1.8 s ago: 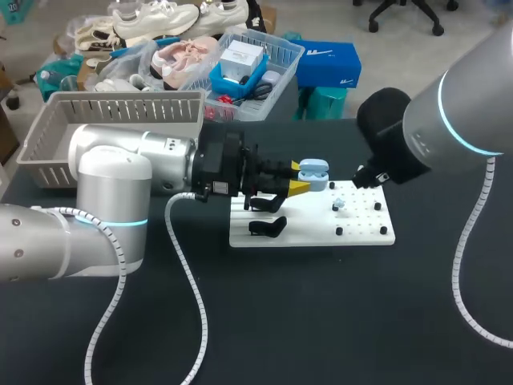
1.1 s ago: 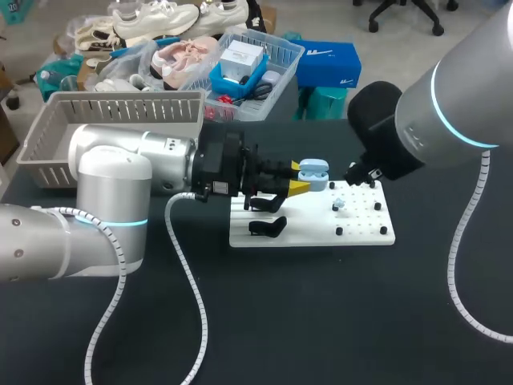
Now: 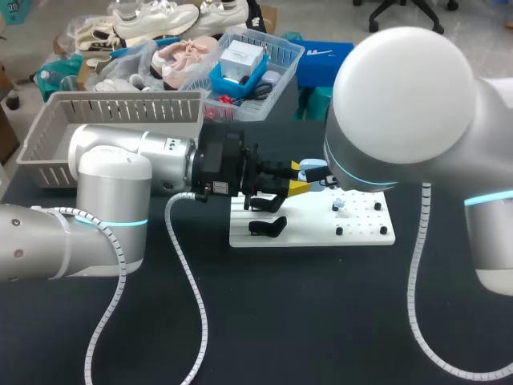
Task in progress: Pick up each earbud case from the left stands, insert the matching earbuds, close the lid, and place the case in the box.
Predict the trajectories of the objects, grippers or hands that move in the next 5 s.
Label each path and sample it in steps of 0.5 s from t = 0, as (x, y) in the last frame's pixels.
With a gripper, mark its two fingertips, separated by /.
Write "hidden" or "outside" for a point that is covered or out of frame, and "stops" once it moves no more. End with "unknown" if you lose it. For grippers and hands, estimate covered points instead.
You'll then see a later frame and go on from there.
light blue earbud: hidden hidden (339, 181) (335, 174) (334, 171) (321, 164) (317, 172) stops
robot's right gripper: (350, 179)/(358, 178) (345, 184)/(353, 184) (338, 181)/(346, 181) (333, 178)/(341, 178) (334, 177)/(342, 178) (319, 171)/(327, 171) (318, 176)/(325, 176) (316, 174)/(323, 174) (318, 173)/(326, 173) (320, 175)/(327, 175) (321, 177)/(328, 177)

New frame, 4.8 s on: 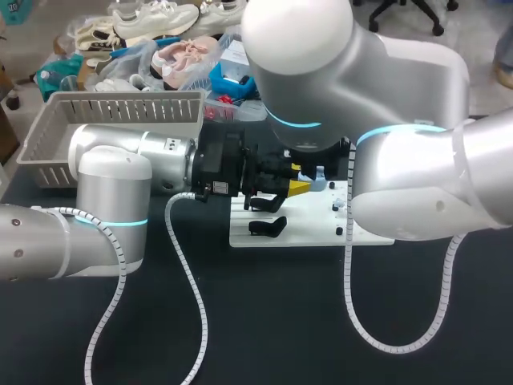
light blue earbud case: (313, 175) (313, 175) (313, 175) (313, 176) (313, 176) (313, 176) (313, 176) (313, 176) (314, 176) (307, 179) (295, 183)
light blue earbud: (320, 172) (319, 173) (319, 174) (319, 174) (320, 175) (320, 175) (321, 175) (321, 175) (321, 175) (314, 179) (302, 183)
robot's left gripper: (310, 176)/(309, 186) (310, 176)/(309, 186) (310, 176)/(309, 186) (310, 176)/(309, 186) (310, 176)/(309, 186) (310, 176)/(309, 186) (310, 176)/(309, 186) (310, 176)/(309, 186) (310, 176)/(309, 186) (303, 180)/(302, 191) (291, 183)/(290, 193)
robot's right gripper: (320, 176)/(328, 176) (317, 179)/(333, 179) (310, 179)/(336, 180) (307, 182)/(342, 183) (309, 183)/(349, 183) (314, 182)/(355, 182) (317, 180)/(359, 180) (316, 175)/(359, 176) (336, 165)/(383, 173) (345, 168)/(394, 178) (348, 171)/(397, 182)

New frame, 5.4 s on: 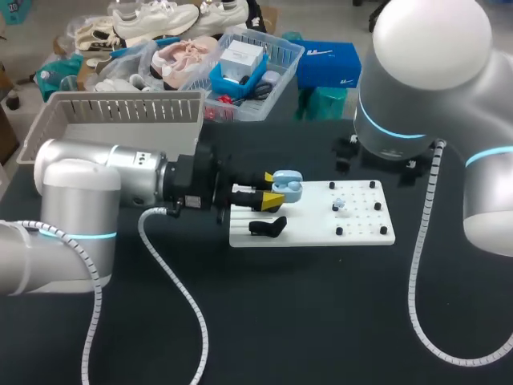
light blue earbud: (339, 204) (339, 204) (339, 204) (339, 204) (339, 204) (339, 204) (339, 204) (339, 204) (339, 204) (341, 200) (345, 190)
robot's right gripper: (350, 174)/(398, 183) (345, 179)/(388, 187) (343, 187)/(375, 194) (333, 195)/(363, 204) (332, 201)/(354, 207) (333, 202)/(352, 208) (333, 203)/(350, 208) (333, 203)/(348, 208) (336, 205)/(344, 208) (335, 204)/(342, 206) (342, 195)/(349, 197)

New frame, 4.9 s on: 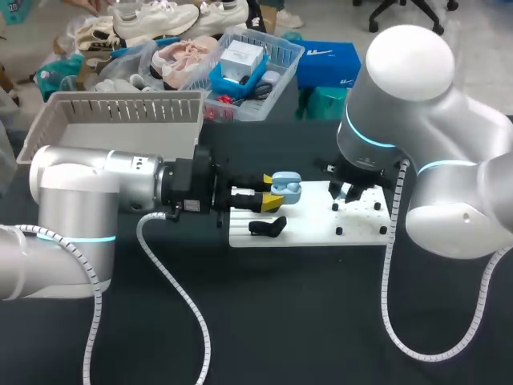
light blue earbud: (344, 192) (350, 184) hidden hidden hidden hidden (284, 184) stops
robot's right gripper: (340, 197)/(347, 199) (347, 182)/(355, 184) (336, 172)/(345, 173) (319, 184)/(328, 184) (293, 183)/(302, 182) (285, 183)/(294, 183) (281, 186)/(289, 187) stops

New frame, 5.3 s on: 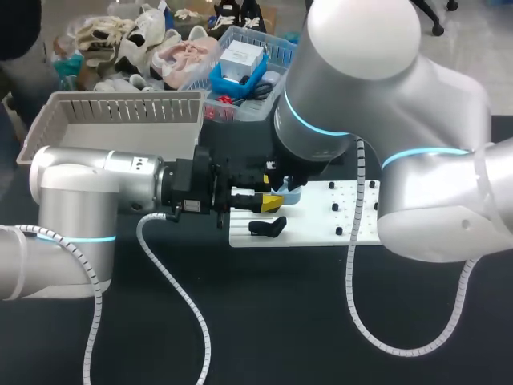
robot's right gripper: (280, 187)/(288, 186) (279, 187)/(287, 187) (279, 186)/(287, 186) (280, 186)/(288, 186) (279, 187)/(288, 186) (275, 186)/(291, 186) (274, 186)/(295, 184) (292, 190)/(315, 189) (293, 191)/(316, 191) (285, 189)/(308, 189) (288, 169)/(325, 171)

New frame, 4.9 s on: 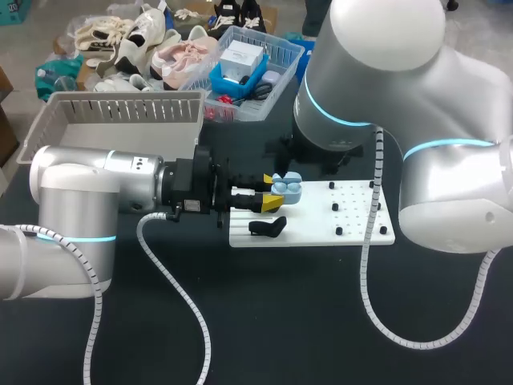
light blue earbud case: (286, 188) (286, 188) (286, 188) (286, 190) (286, 192) (286, 192) (286, 192) (286, 192) (286, 183) (248, 151) (190, 139)
robot's left gripper: (283, 188)/(283, 199) (283, 188)/(283, 199) (283, 188)/(283, 199) (283, 188)/(283, 199) (283, 188)/(283, 199) (283, 188)/(283, 199) (283, 188)/(283, 199) (283, 188)/(283, 199) (284, 184)/(284, 195) (247, 144)/(248, 155) (184, 136)/(188, 145)
robot's right gripper: (287, 174)/(317, 175) (293, 159)/(338, 165) (294, 167)/(337, 173) (295, 174)/(339, 178) (298, 166)/(347, 172) (325, 170)/(376, 175) (359, 183)/(409, 179) (389, 183)/(436, 178) (393, 185)/(440, 180) stops

